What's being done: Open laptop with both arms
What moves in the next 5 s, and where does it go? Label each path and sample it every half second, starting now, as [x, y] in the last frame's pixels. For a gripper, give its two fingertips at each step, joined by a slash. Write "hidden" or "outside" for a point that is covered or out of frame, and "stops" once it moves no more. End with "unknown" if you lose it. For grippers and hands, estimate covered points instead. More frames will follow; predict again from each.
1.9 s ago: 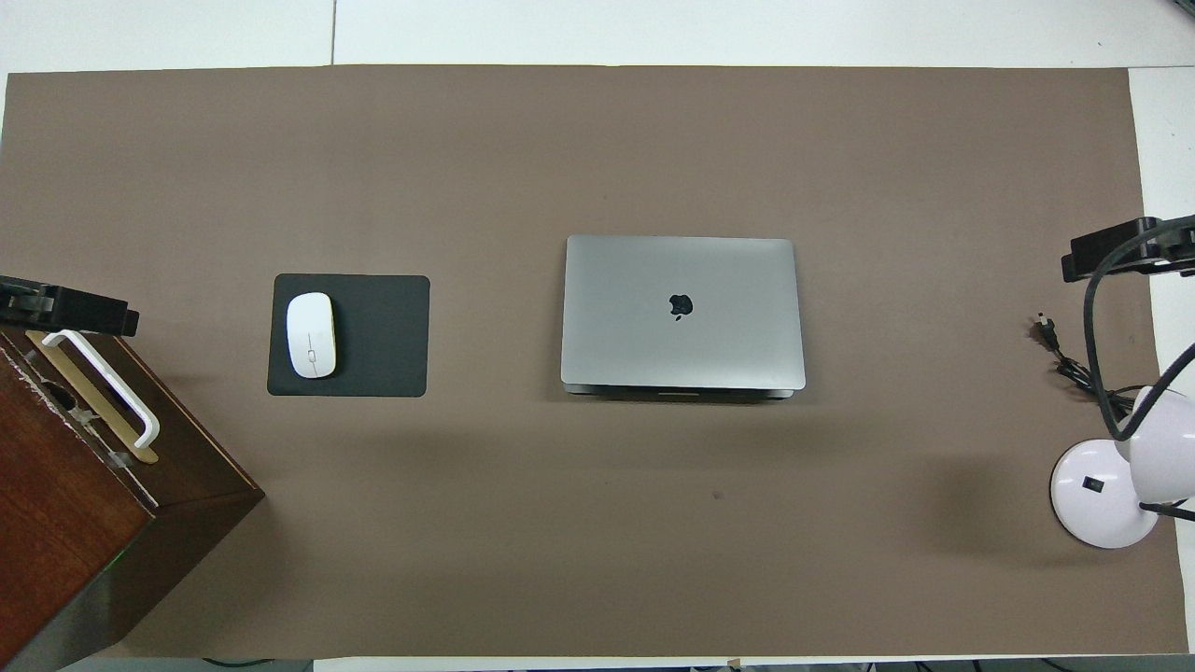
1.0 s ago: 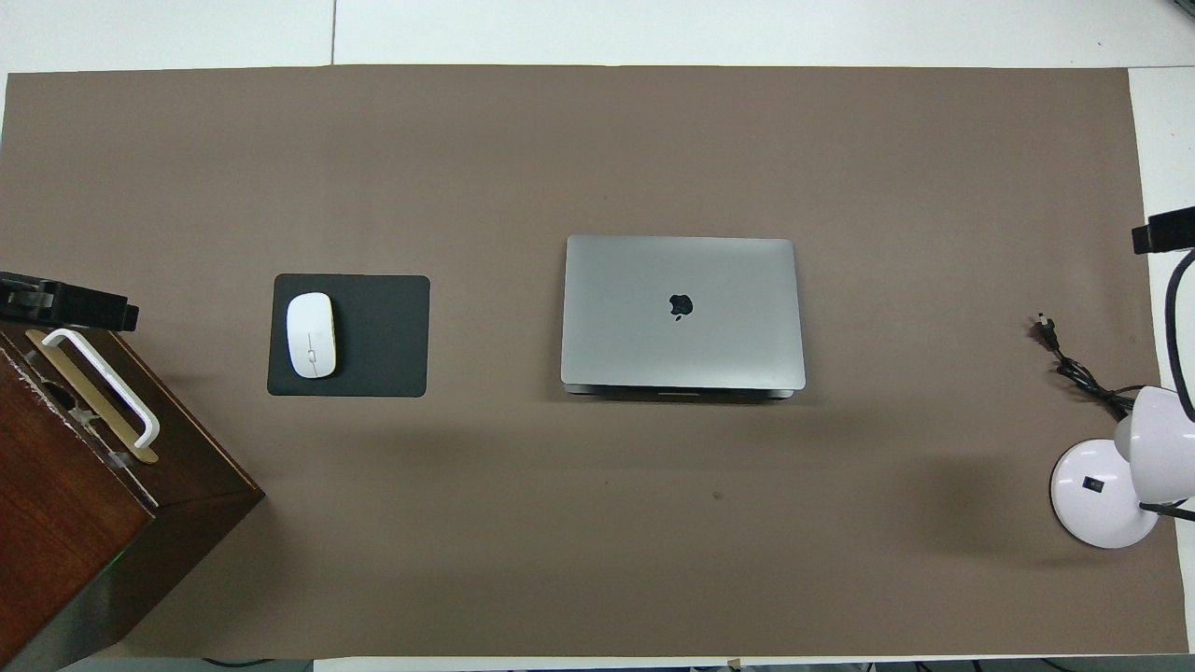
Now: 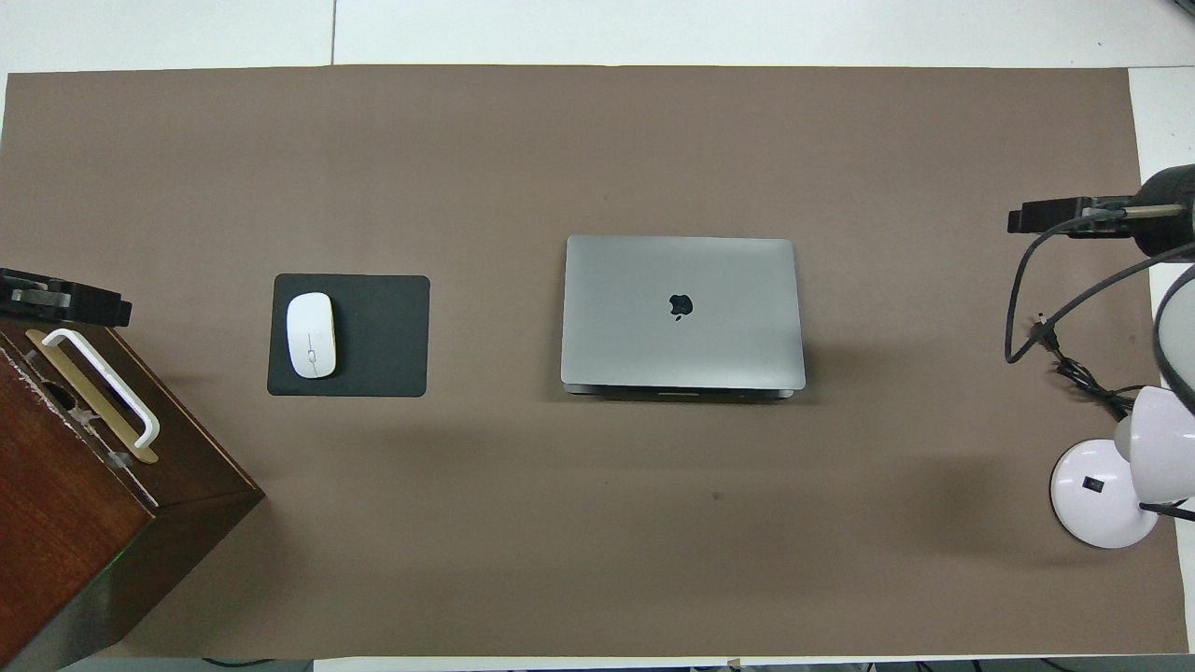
robot's left gripper: [118, 311]/[50, 304] [90, 295]/[89, 295] [201, 293]/[200, 293] [299, 349]/[298, 349] [375, 370]/[375, 370] [451, 380]/[450, 380] [527, 400]/[526, 400] [548, 388]/[547, 388] [561, 373]/[560, 372] [573, 367]/[572, 366] [576, 365]/[576, 364]
robot's right gripper: [1092, 224]/[1011, 220] [957, 264]/[902, 230] [871, 327]/[830, 286] [824, 381]/[793, 335] [802, 398]/[778, 348] [767, 419]/[741, 369] [759, 417]/[731, 368] [750, 402]/[721, 354] [745, 392]/[717, 343] [741, 382]/[713, 332] [740, 379]/[713, 330]

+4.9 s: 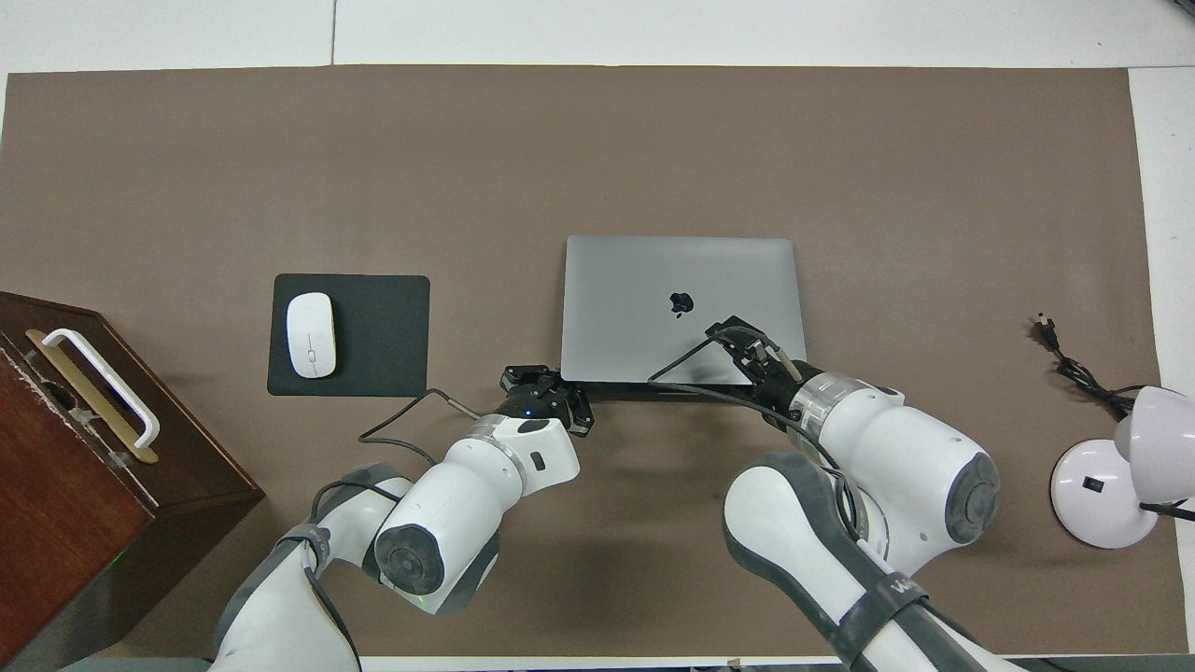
silver laptop: [683, 317] [685, 316] [685, 315] [684, 314] [685, 299] stops
robot's left gripper: [576, 365]/[576, 364] [577, 365]/[576, 364] [577, 365]/[576, 364] [577, 365]/[576, 364] [577, 365]/[576, 364] [577, 365]/[576, 364] [574, 357]/[573, 356] [564, 351]/[564, 351] [485, 356]/[484, 355] [366, 344]/[348, 340] [223, 336]/[133, 336]
robot's right gripper: [740, 380]/[713, 330] [736, 356]/[709, 305] [732, 313]/[708, 259] [741, 256]/[717, 199] [740, 220]/[715, 163] [736, 216]/[710, 159] [731, 215]/[705, 159] [743, 230]/[718, 172] [768, 261]/[746, 203] [936, 261]/[880, 218] [1109, 215]/[1010, 210]

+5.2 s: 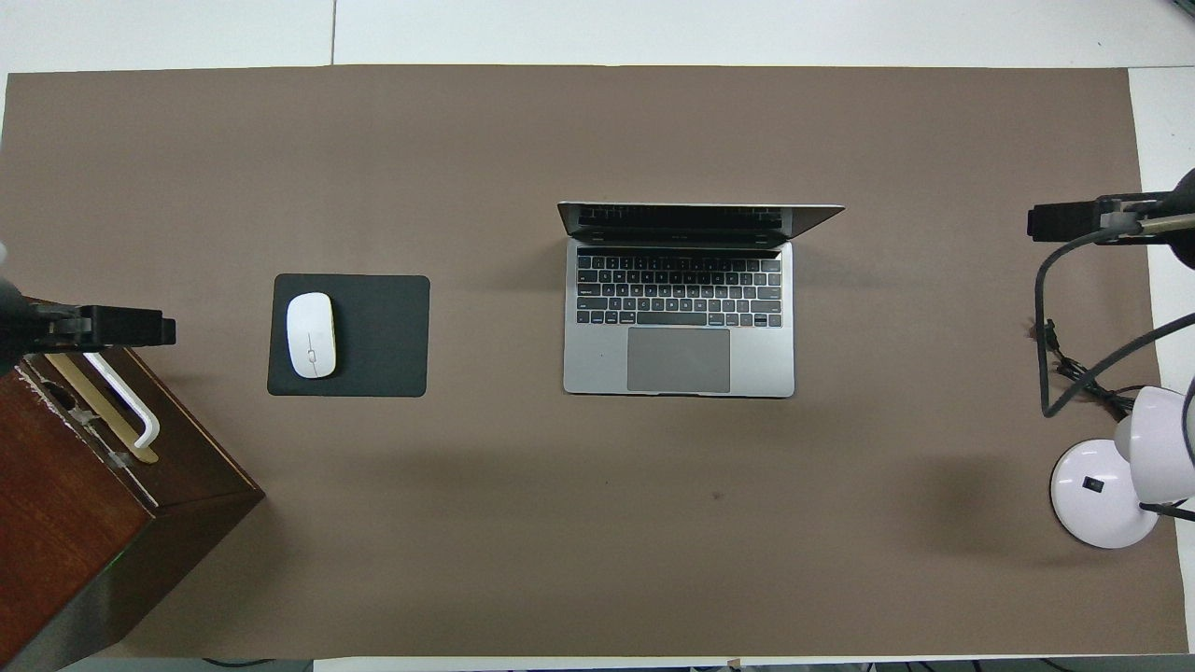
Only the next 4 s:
robot's left gripper: [161, 329]/[64, 335] [113, 311]/[5, 316] [124, 332]/[18, 336] stops
robot's right gripper: [1150, 216]/[1040, 221] [1185, 230]/[1070, 235] [1169, 199]/[1057, 205] [1175, 190]/[1062, 195] [1183, 188]/[1075, 187] [1169, 233]/[1064, 231] [1179, 249]/[1072, 247] [1178, 258]/[1071, 257] [1183, 263]/[1075, 262]

